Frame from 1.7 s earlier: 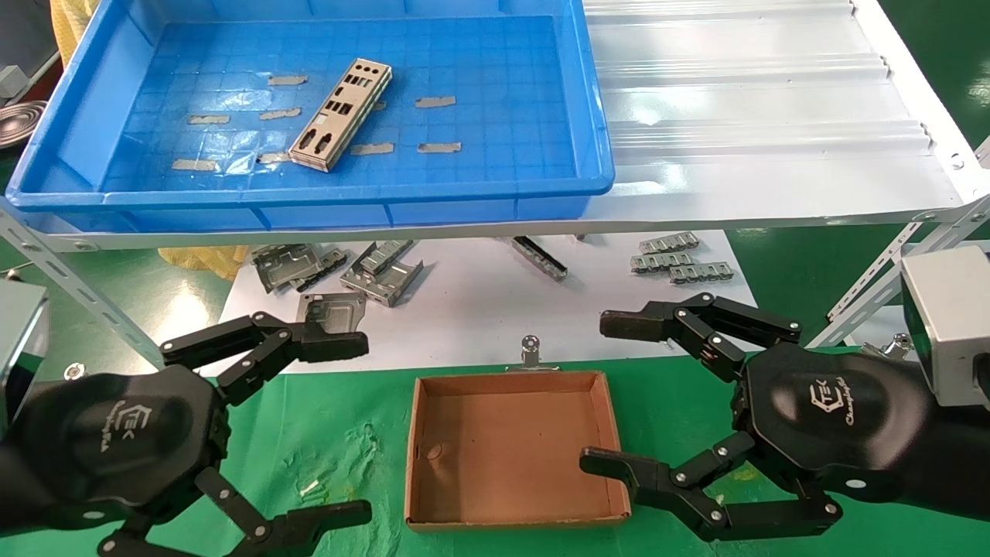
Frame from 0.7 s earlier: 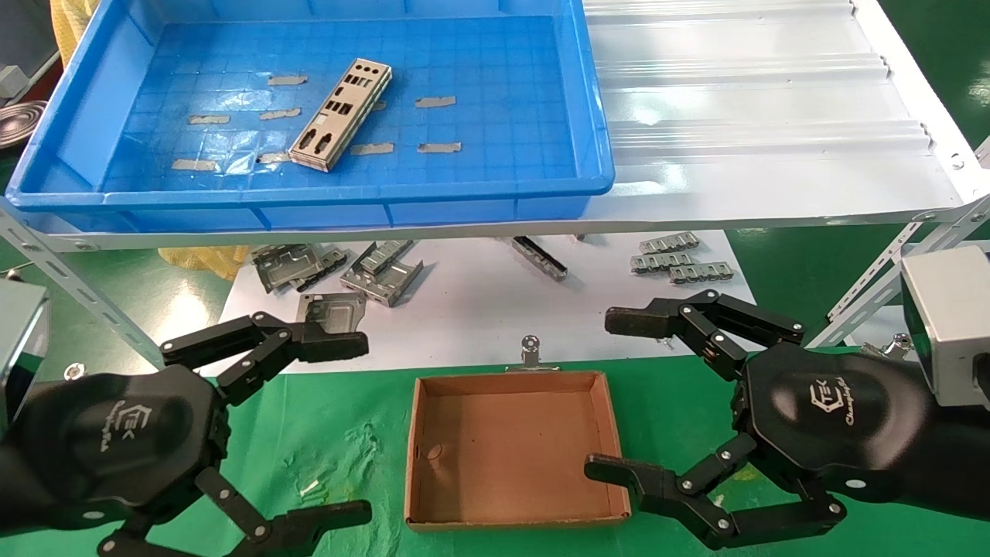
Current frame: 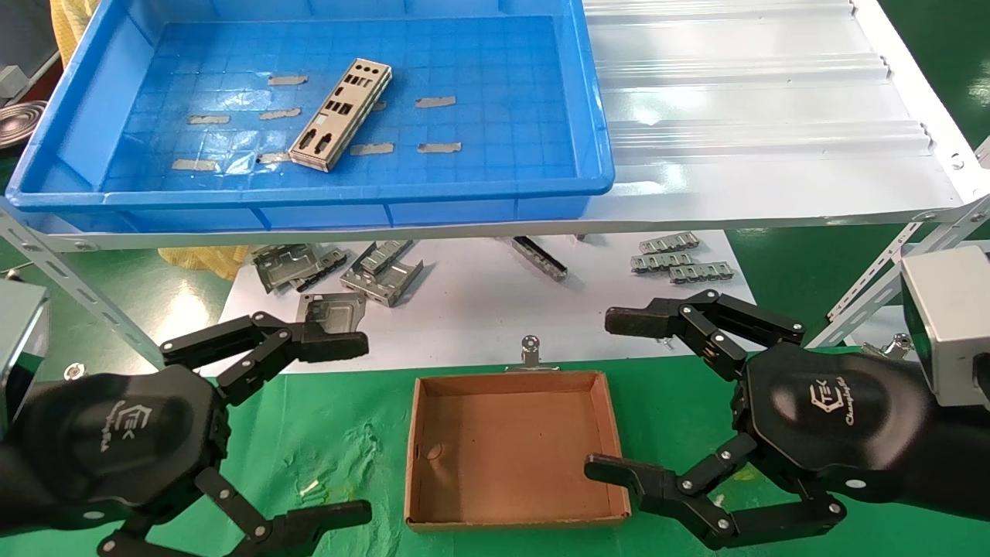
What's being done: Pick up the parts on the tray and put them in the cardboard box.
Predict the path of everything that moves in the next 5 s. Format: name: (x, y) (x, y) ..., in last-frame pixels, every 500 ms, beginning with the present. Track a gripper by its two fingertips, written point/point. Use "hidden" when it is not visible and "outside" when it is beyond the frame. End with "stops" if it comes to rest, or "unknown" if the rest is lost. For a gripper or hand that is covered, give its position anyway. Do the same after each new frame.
metal I/O shield plate: (340, 113) (340, 113) (340, 113) (340, 113) (340, 113) (340, 113) (340, 113) (340, 113) (340, 113) (342, 109) (339, 84)
robot's left gripper: (358, 496)/(357, 362) (358, 496)/(357, 362) (358, 496)/(357, 362) (358, 496)/(357, 362) (361, 401)/(350, 286) (385, 147)/(349, 81) (393, 104)/(350, 59) (387, 105)/(341, 70) (383, 103)/(343, 74) (378, 91)/(353, 74) (372, 75)/(353, 63)
robot's right gripper: (595, 467)/(605, 319) (593, 463)/(603, 321) (580, 439)/(589, 335) (571, 402)/(575, 362) (570, 386)/(571, 377) (570, 385)/(571, 378) (570, 385)/(571, 378) (570, 390)/(572, 373) (572, 414)/(578, 353) (585, 449)/(595, 329) (594, 465)/(604, 320)

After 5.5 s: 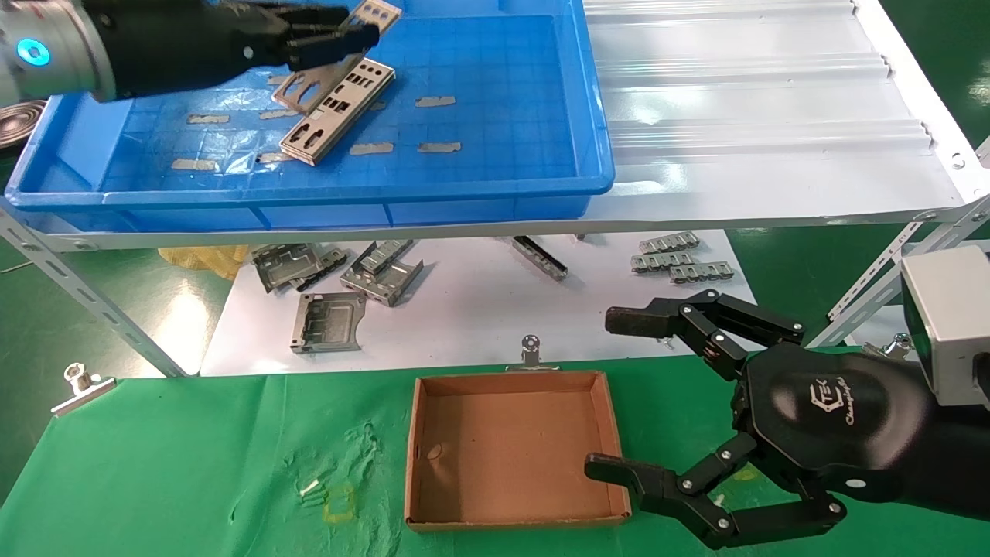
metal I/O shield plate: (336, 54) (402, 206) (469, 358) (509, 409) stops
robot's left gripper: (381, 36)/(362, 22) (446, 123)/(435, 98) (497, 353)/(497, 323) (538, 414)/(536, 389) (541, 421)/(540, 396) (537, 422)/(536, 395) (545, 436)/(541, 388) (545, 449)/(534, 379) (526, 432)/(511, 356) (483, 407)/(467, 329) (431, 408)/(417, 319)

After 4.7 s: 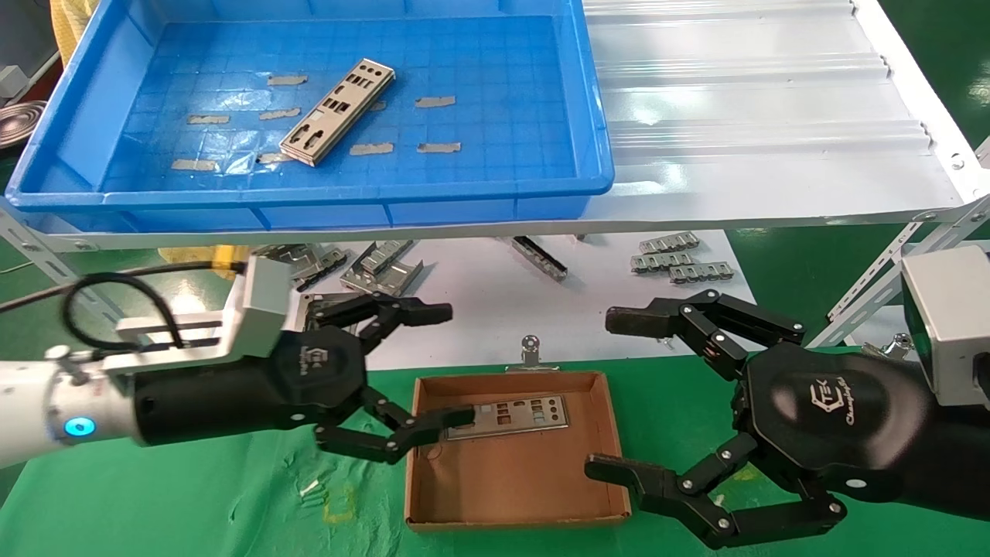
robot's left gripper: (463, 404)/(447, 322) (410, 420)/(397, 322) (362, 488)/(360, 357) (354, 506)/(355, 367) (357, 498)/(357, 363) stops

